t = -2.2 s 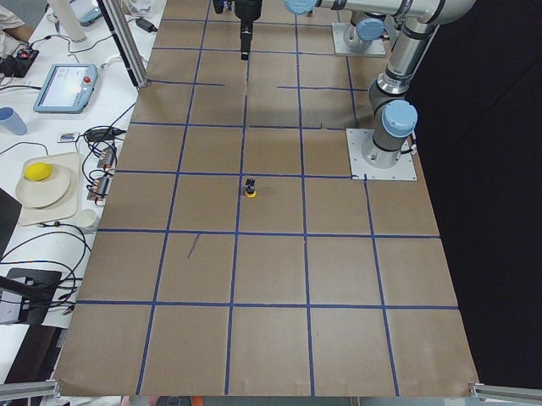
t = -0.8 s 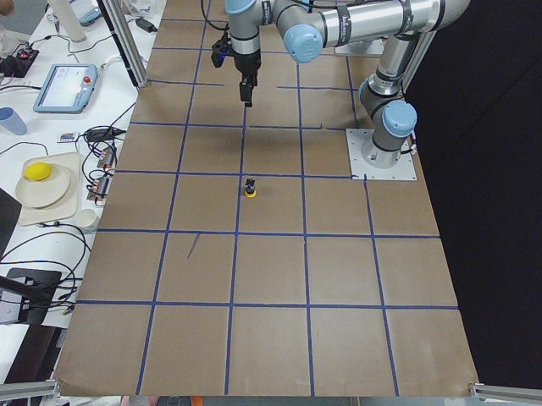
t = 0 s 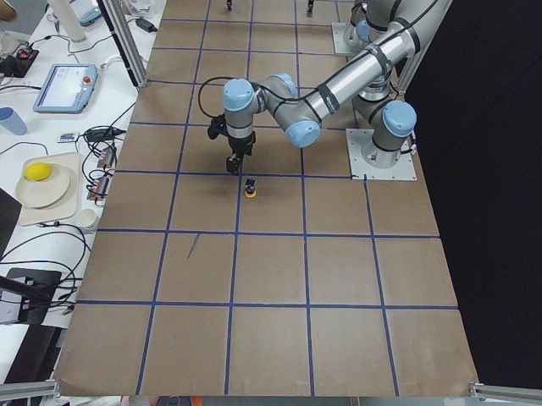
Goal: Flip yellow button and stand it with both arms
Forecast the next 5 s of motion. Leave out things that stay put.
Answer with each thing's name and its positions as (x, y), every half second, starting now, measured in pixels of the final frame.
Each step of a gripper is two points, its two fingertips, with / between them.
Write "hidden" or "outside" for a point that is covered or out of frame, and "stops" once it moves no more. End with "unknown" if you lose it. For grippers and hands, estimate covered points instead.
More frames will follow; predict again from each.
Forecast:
yellow push button with black body: (251, 188) (251, 188) (251, 188) (251, 188) (251, 188) (250, 188) (249, 180) (251, 132) (253, 85) hidden hidden
robot's left gripper: (237, 175)/(249, 157) (247, 193)/(255, 173) (252, 194)/(259, 174) (251, 193)/(256, 177) (248, 195)/(253, 180) (246, 194)/(251, 181) (245, 188)/(248, 180) (245, 145)/(249, 137) (249, 87)/(252, 77) (253, 40)/(254, 28) (251, 13)/(250, 0)

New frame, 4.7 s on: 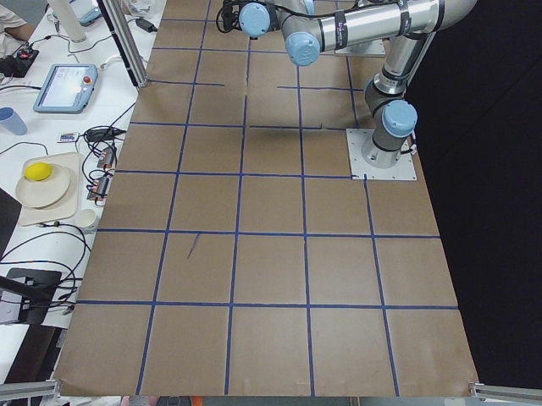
robot's left gripper: (252, 24)/(252, 11) (252, 6)/outside outside outside outside outside outside outside outside (252, 20)/outside (253, 57)/(251, 33)

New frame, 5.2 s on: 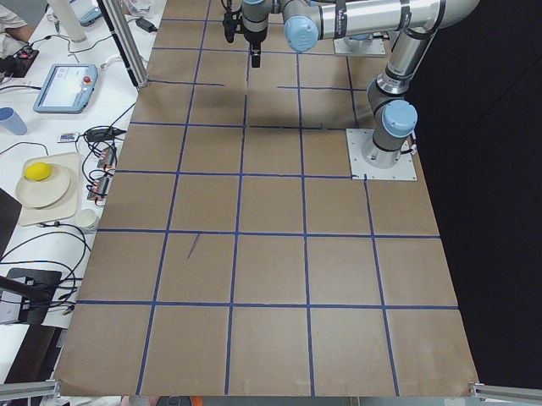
robot's left gripper: (254, 67)/(252, 45) (257, 74)/(258, 57) stops
robot's right gripper: outside outside outside outside outside (258, 2)/outside (259, 5)/(264, 1) (255, 4)/outside (256, 1)/outside outside outside

